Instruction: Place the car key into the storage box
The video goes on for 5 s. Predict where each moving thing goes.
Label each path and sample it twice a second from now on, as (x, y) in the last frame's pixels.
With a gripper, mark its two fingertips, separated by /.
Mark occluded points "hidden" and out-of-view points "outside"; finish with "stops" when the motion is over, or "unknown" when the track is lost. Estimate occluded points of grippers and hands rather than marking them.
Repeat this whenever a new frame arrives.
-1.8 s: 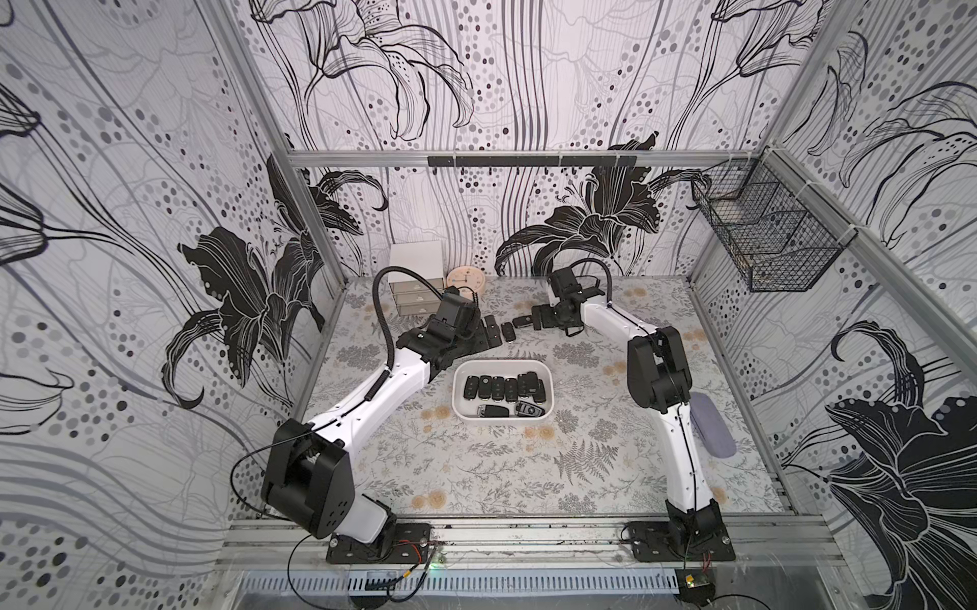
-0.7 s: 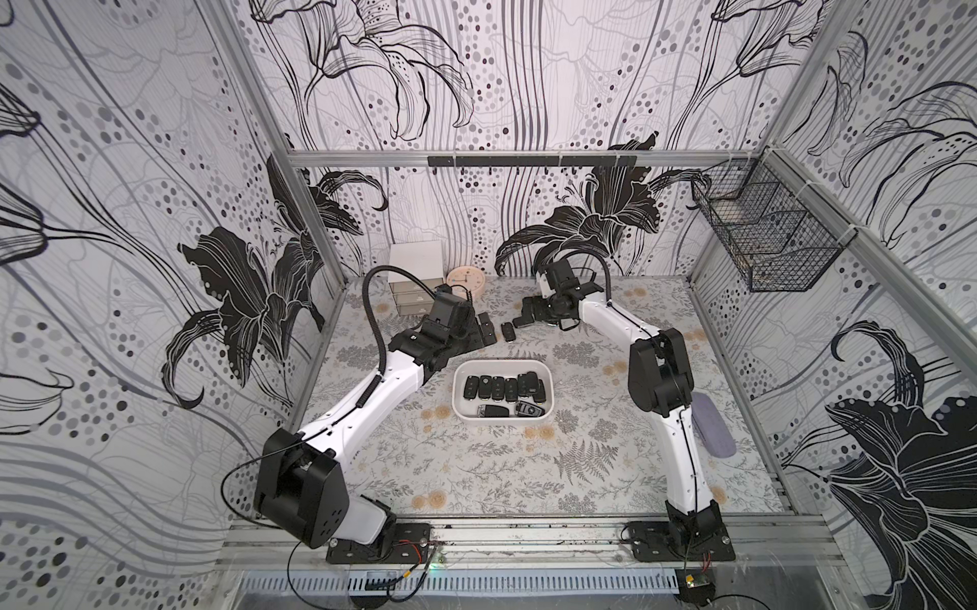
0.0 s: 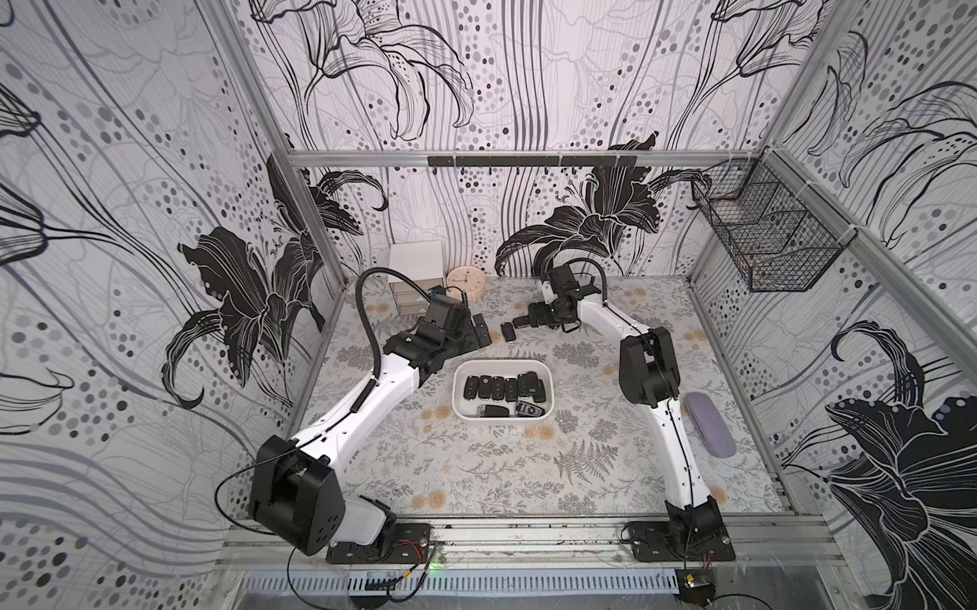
left gripper: (481, 314)/(492, 343) (481, 316)/(491, 345) (479, 317)/(490, 346) (479, 319)/(490, 348) (477, 321)/(489, 350) (475, 323)/(487, 354) (467, 332)/(479, 361) (456, 347)/(468, 379) (447, 355)/(460, 388) (442, 360)/(455, 394) (441, 361)/(453, 395)
right gripper: (528, 305)/(530, 325) (534, 311)/(537, 331) (537, 313)/(542, 331) (539, 316)/(544, 332) (544, 321)/(547, 336) (544, 332)/(548, 349) (525, 352)/(530, 369) (488, 384)/(493, 401) (468, 394)/(472, 411) (458, 398)/(462, 416) (456, 398)/(461, 416)

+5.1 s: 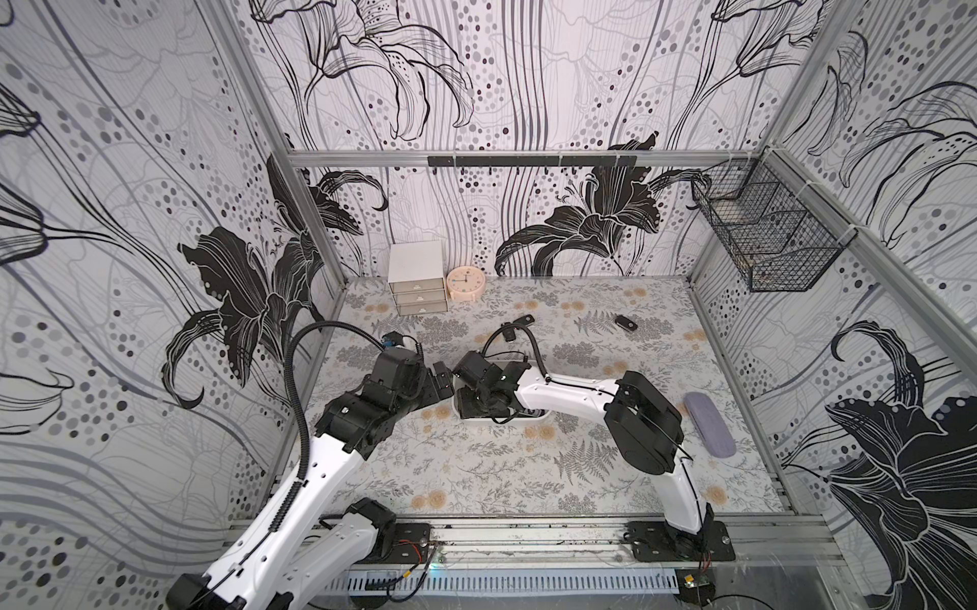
left gripper: (441, 361)/(453, 395) (450, 357)/(461, 390) (451, 352)/(461, 384) (447, 347)/(458, 379) (446, 346)/(456, 378) (444, 345)/(455, 377) (449, 340)/(461, 371) (469, 327)/(479, 355) (490, 317)/(499, 340) (502, 331)/(517, 338) (510, 339)/(526, 337)
right gripper: (456, 398)/(461, 416) (464, 383)/(468, 404) (463, 379)/(467, 401) (458, 384)/(463, 405) (456, 386)/(463, 407) (456, 379)/(461, 401) (464, 370)/(467, 397) (494, 351)/(496, 378) (524, 334)/(525, 362) (536, 337)/(538, 366) (544, 339)/(545, 370)

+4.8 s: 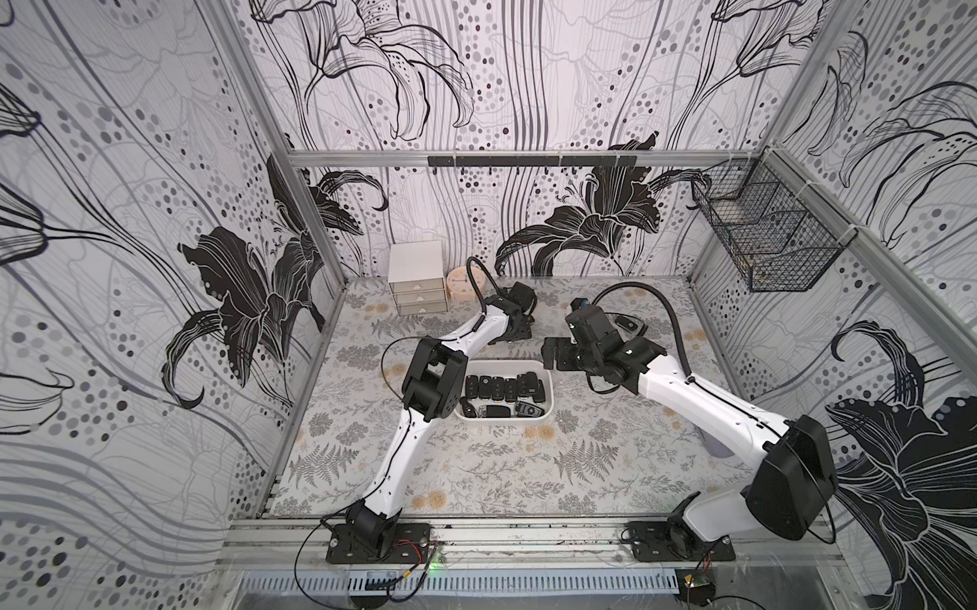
left gripper: (510, 339)/(528, 337) (509, 339)/(523, 337) (507, 337)/(518, 335) (492, 345)/(503, 342) (479, 372)/(490, 368) (477, 386)/(489, 384) (477, 387)/(493, 386) (473, 383)/(499, 380) (485, 354)/(504, 368) (493, 332)/(501, 362) (485, 334)/(494, 364)
right gripper: (544, 339)/(545, 369) (544, 340)/(546, 371) (544, 342)/(545, 372) (532, 340)/(533, 370) (519, 340)/(520, 370) (513, 342)/(514, 373) (514, 343)/(515, 374) (527, 330)/(527, 359) (534, 310)/(534, 336) (521, 299)/(521, 324) (509, 295)/(509, 318)

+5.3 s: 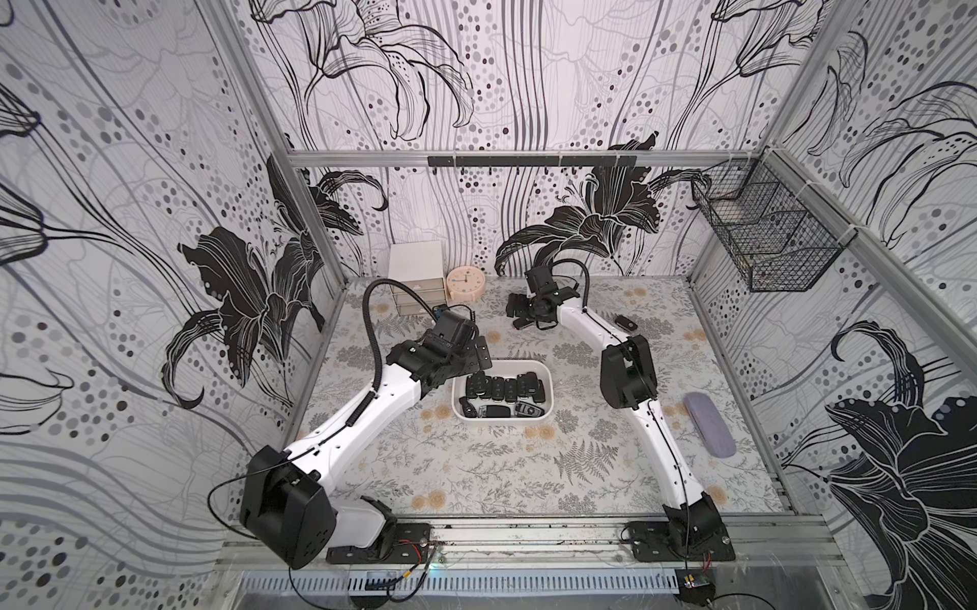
black car key: (524, 322) (516, 328) (507, 339) (503, 341) (501, 344) (500, 347) (499, 349) hidden hidden hidden hidden
right gripper: (508, 294)/(507, 316) (501, 300)/(496, 319) (490, 313)/(487, 331) (493, 324)/(491, 342) (490, 330)/(492, 348) (487, 335)/(492, 353) (487, 339)/(493, 356) (492, 335)/(498, 352) (496, 325)/(502, 342) (508, 335)/(511, 352) (484, 367)/(489, 385)

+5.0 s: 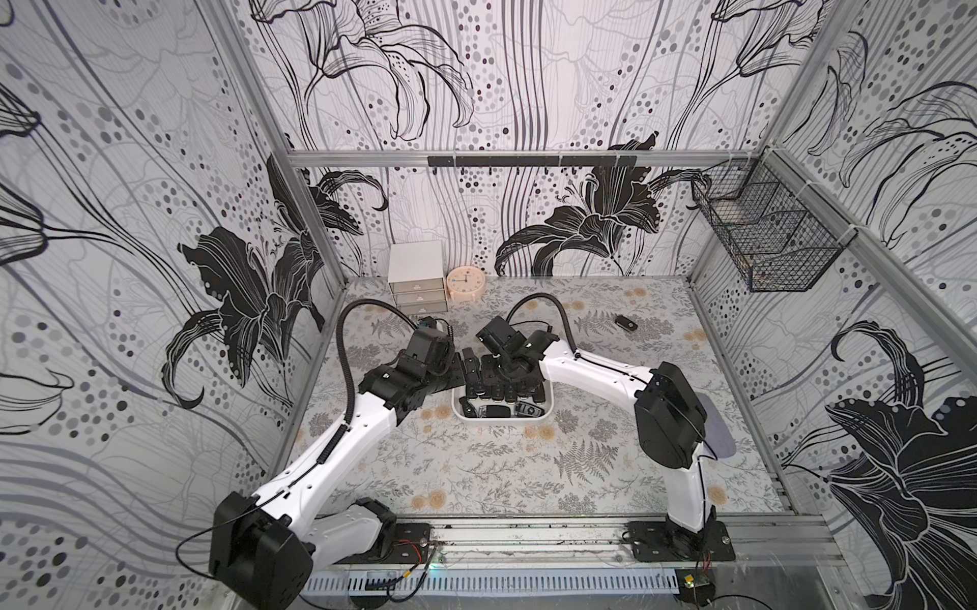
left gripper: (470, 348)/(478, 380) (467, 349)/(475, 381) (469, 349)/(477, 380) (484, 335)/(494, 360) (504, 313)/(519, 328) (508, 308)/(525, 322) (504, 307)/(519, 320) (500, 309)/(517, 323) (498, 313)/(516, 326) stops
right gripper: (482, 369)/(487, 387) (478, 372)/(483, 391) (477, 367)/(482, 390) (506, 347)/(508, 373) (554, 320)/(551, 346) (605, 297)/(598, 319) (611, 287)/(605, 307) (607, 294)/(602, 313) (609, 305)/(606, 323) (612, 313)/(614, 328) (606, 313)/(609, 328)

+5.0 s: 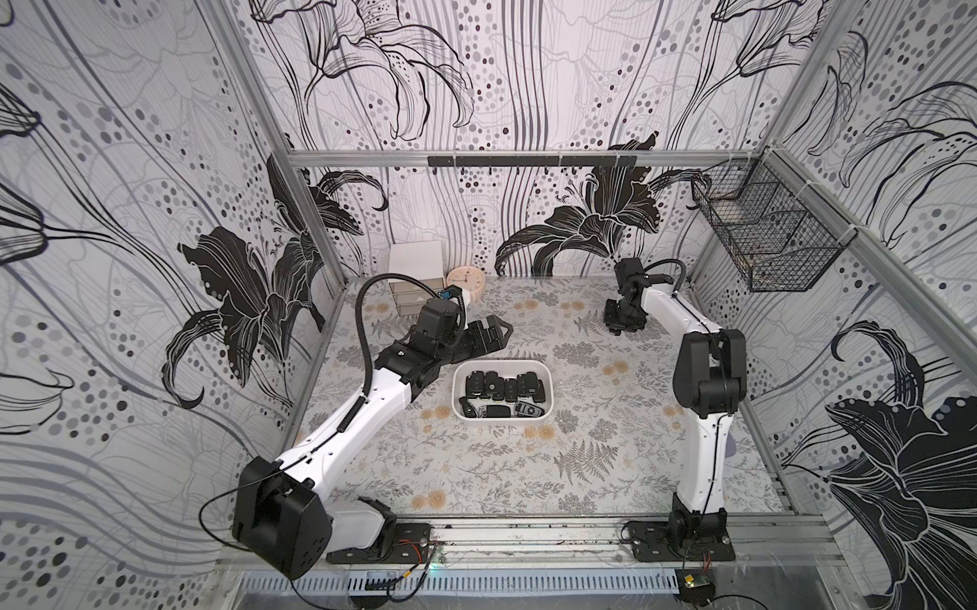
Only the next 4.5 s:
black car key: (615, 325) hidden hidden hidden hidden hidden hidden hidden (504, 380) (504, 380)
left gripper: (495, 316)/(513, 329) (485, 325)/(503, 339) (475, 334)/(492, 348) (463, 342)/(480, 356) (461, 343)/(478, 357) (461, 343)/(478, 357) (462, 343)/(479, 357) (462, 349)/(475, 367) (461, 364)/(469, 388) (461, 376)/(466, 400)
right gripper: (606, 313)/(609, 328) (557, 334)/(560, 350) (512, 354)/(516, 371) (491, 370)/(496, 387) (490, 374)/(496, 391) (490, 374)/(496, 393) (487, 371)/(494, 393) (492, 362)/(496, 388) (504, 350)/(506, 379) (526, 345)/(527, 374)

